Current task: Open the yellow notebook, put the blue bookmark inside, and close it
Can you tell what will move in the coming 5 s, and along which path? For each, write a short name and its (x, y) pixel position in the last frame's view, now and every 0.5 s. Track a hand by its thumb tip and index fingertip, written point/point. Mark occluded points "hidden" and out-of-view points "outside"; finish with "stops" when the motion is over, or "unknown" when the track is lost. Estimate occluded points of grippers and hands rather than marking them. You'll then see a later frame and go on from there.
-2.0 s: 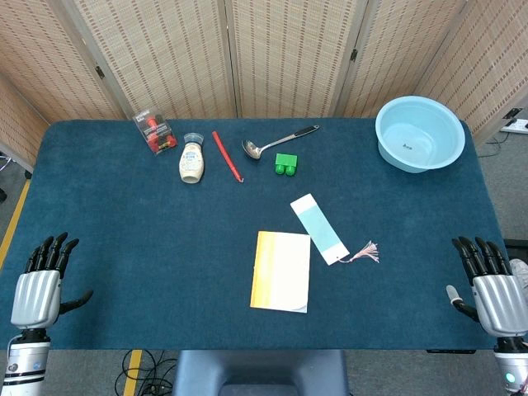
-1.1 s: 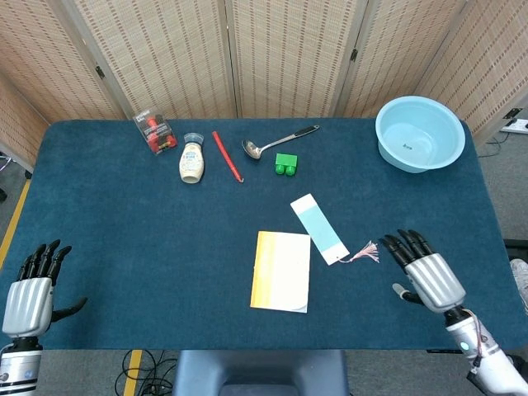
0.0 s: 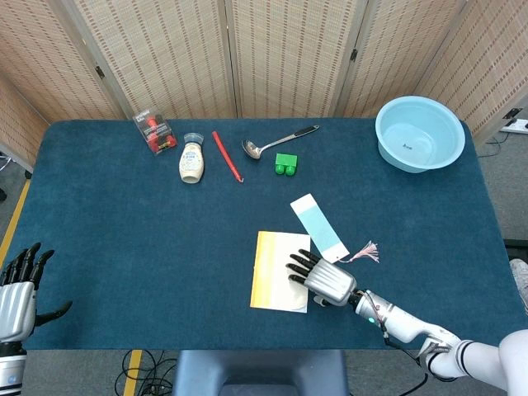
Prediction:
yellow and white notebook: (280, 271) (280, 271) (277, 269) (271, 264) (266, 259) (262, 255) (270, 258) (295, 268) (294, 271) (286, 272) (275, 275)
left robot hand: (71, 302)/(54, 251) (70, 302)/(52, 252) (69, 302)/(51, 252) (67, 302)/(49, 252) (65, 302)/(46, 252) (63, 302)/(42, 252) (68, 300)/(50, 250) (74, 299)/(57, 248) (72, 302)/(55, 251) (68, 306)/(50, 255) (64, 310)/(44, 258)
right robot hand: (314, 299)/(289, 277) (309, 296)/(284, 276) (303, 294)/(279, 276) (295, 289)/(275, 275) (287, 285)/(272, 273) (280, 281)/(268, 269) (289, 277)/(280, 266) (314, 281)/(305, 271) (280, 287)/(266, 278) (248, 290)/(234, 285) (227, 297)/(214, 295)

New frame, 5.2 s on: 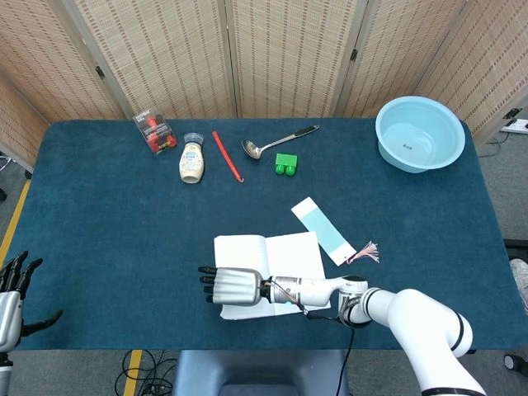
left robot hand: (62, 311)/(42, 260) (64, 310)/(45, 258) (63, 309)/(44, 257) (74, 306)/(57, 254) (81, 307)/(65, 255) (80, 309)/(65, 257) (79, 310)/(64, 258) (77, 310)/(62, 258) (76, 310)/(61, 258) (74, 312)/(59, 260) (73, 313)/(57, 261)
right robot hand: (219, 299)/(206, 299) (214, 295)/(197, 293) (220, 271)/(195, 262) (297, 255)/(266, 225) (333, 257)/(306, 216) (333, 265)/(309, 222) (338, 262)/(316, 219) (358, 246)/(340, 202) (359, 240)/(344, 196) (342, 241)/(327, 198) (334, 239)/(319, 197)

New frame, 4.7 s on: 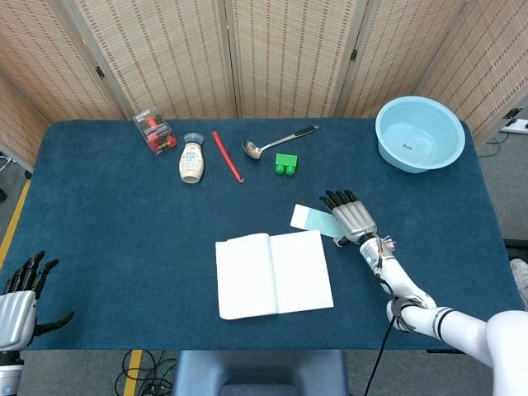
blue bookmark with pink tassel: (328, 224) (329, 222) (332, 219) (337, 215) (338, 215) (338, 216) (338, 216) (338, 215) (326, 202) (305, 194) (286, 195)
left robot hand: (73, 313)/(58, 261) (73, 313)/(57, 261) (72, 313)/(55, 262) (70, 313)/(54, 262) (68, 315)/(52, 264) (68, 316)/(51, 265) (68, 316)/(51, 265) (68, 316)/(51, 265) (67, 317)/(50, 265) (65, 318)/(47, 266) (63, 318)/(46, 266)
right robot hand: (335, 240)/(320, 198) (333, 238)/(319, 197) (336, 234)/(323, 194) (340, 231)/(329, 195) (343, 229)/(331, 198) (343, 229)/(332, 201) (343, 229)/(331, 202) (344, 229)/(332, 201) (329, 217)/(316, 188) (304, 210)/(291, 179) (283, 211)/(268, 180)

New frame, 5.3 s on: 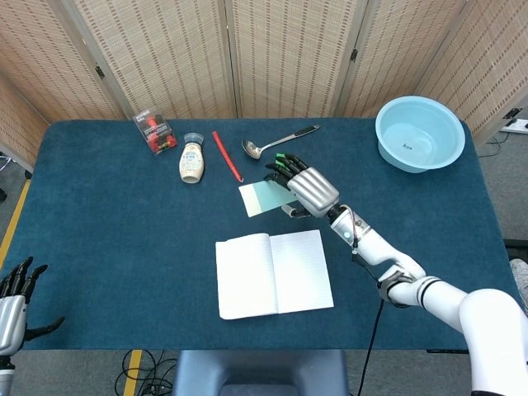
blue bookmark with pink tassel: (281, 192) (278, 238) (288, 259) (292, 273) (296, 274) (294, 273) stops
left robot hand: (64, 318)/(47, 266) (64, 318)/(47, 266) (64, 319)/(48, 267) (65, 319)/(48, 268) (66, 319)/(50, 268) (66, 319)/(50, 268) (68, 318)/(52, 267) stops
right robot hand: (283, 207)/(265, 178) (282, 238)/(261, 227) (286, 260)/(270, 258) (291, 273)/(275, 275) (295, 275)/(280, 277) (294, 272)/(275, 272) (303, 263)/(279, 258) (324, 254)/(302, 242) (336, 253)/(317, 236) (332, 255)/(312, 238) (323, 253)/(303, 237)

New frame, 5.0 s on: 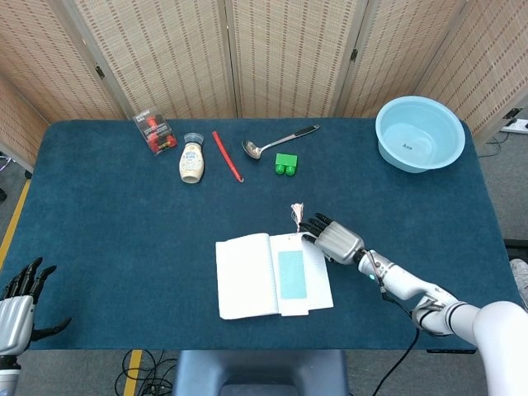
left robot hand: (71, 318)/(55, 266) (69, 318)/(54, 267) (70, 318)/(54, 267) (70, 319)/(54, 267) (69, 319)/(54, 267) (70, 320)/(54, 268) (69, 320)/(55, 269) (68, 321)/(53, 269) (68, 318)/(52, 267) (82, 307)/(73, 256) (115, 293)/(120, 248)
right robot hand: (323, 253)/(303, 237) (318, 252)/(297, 236) (316, 261)/(289, 239) (304, 288)/(271, 254) (297, 309)/(261, 271) (296, 317)/(259, 281) (294, 318)/(257, 283) (291, 316)/(254, 281) (296, 312)/(258, 277) (327, 293)/(297, 252) (374, 281)/(360, 231)

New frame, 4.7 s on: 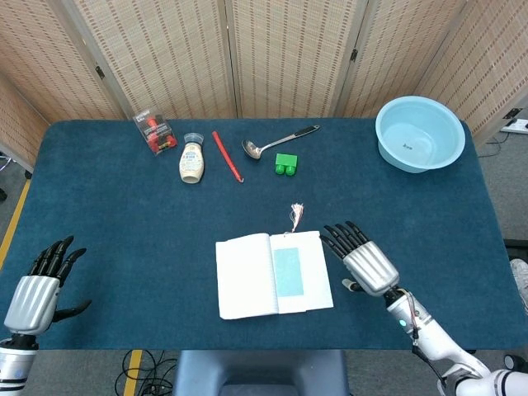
yellow and white notebook: (274, 275) (274, 275) (274, 275) (274, 275) (274, 275) (274, 275) (275, 274) (277, 272) (284, 270) (297, 268) (303, 268)
left robot hand: (91, 301)/(86, 249) (131, 292)/(143, 251) (174, 300)/(198, 266) (202, 306)/(234, 276) (214, 309)/(247, 281) (222, 310)/(253, 283) (227, 310)/(258, 282) (233, 305)/(261, 269) (247, 294)/(270, 252) (275, 288)/(297, 246) (283, 282)/(304, 238)
right robot hand: (344, 281)/(321, 237) (387, 281)/(376, 229) (398, 282)/(393, 229) (403, 283)/(400, 229) (404, 283)/(403, 229) (406, 283)/(406, 230) (409, 284)/(410, 230) (410, 283)/(413, 229) (412, 280)/(416, 226) (420, 273)/(428, 218) (427, 271)/(436, 215)

